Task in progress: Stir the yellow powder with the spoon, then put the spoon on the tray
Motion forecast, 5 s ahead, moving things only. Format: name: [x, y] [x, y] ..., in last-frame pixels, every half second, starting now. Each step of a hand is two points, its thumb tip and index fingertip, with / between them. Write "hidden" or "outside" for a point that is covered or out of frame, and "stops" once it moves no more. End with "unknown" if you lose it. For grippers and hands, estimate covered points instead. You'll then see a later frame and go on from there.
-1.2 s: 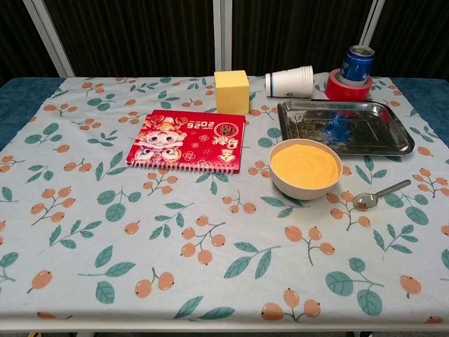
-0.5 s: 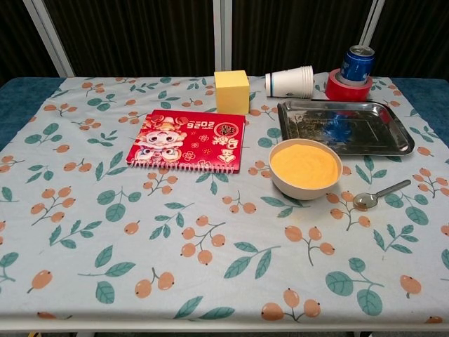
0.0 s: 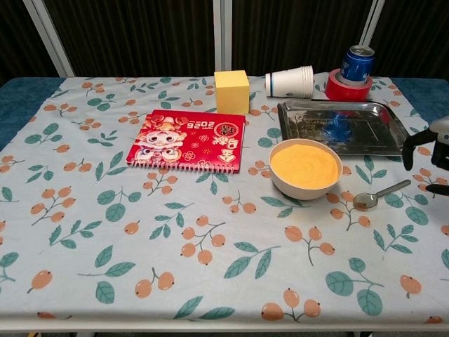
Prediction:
metal spoon: [380, 194] [380, 194] [380, 194] [380, 193] [378, 175] [354, 136] [318, 137] [304, 142] [304, 151] [309, 148] [309, 143]
five-fingered robot hand: [427, 188]/[408, 168] [400, 194]/[388, 183] [393, 196]/[384, 187] [391, 193]/[384, 186] [390, 172]/[384, 166] [367, 127]/[358, 123] [328, 122]/[317, 120] [311, 128]/[301, 126] [313, 139]/[303, 136] [318, 137]/[308, 134] [316, 132]/[306, 130]

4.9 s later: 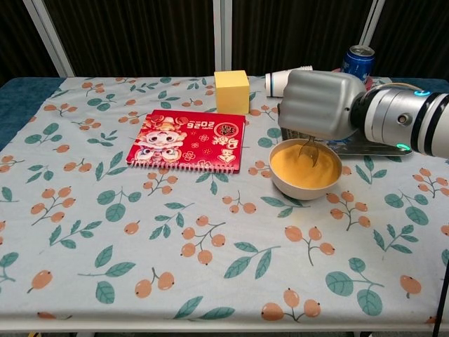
metal spoon: [311, 141] [302, 152] [310, 144] [310, 144] [303, 145] [303, 138] [306, 130] [318, 125] [335, 117] [346, 114] [339, 126]
five-fingered robot hand: [318, 130]/[308, 128] [308, 139]/[297, 137] [316, 131]/[305, 129] [316, 131]/[305, 129] [309, 133]/[299, 131] [309, 126]/[299, 124] [312, 118]/[302, 116] [327, 116]/[318, 112] [346, 113]/[339, 107] [359, 116]/[354, 108] [356, 131]/[352, 117]

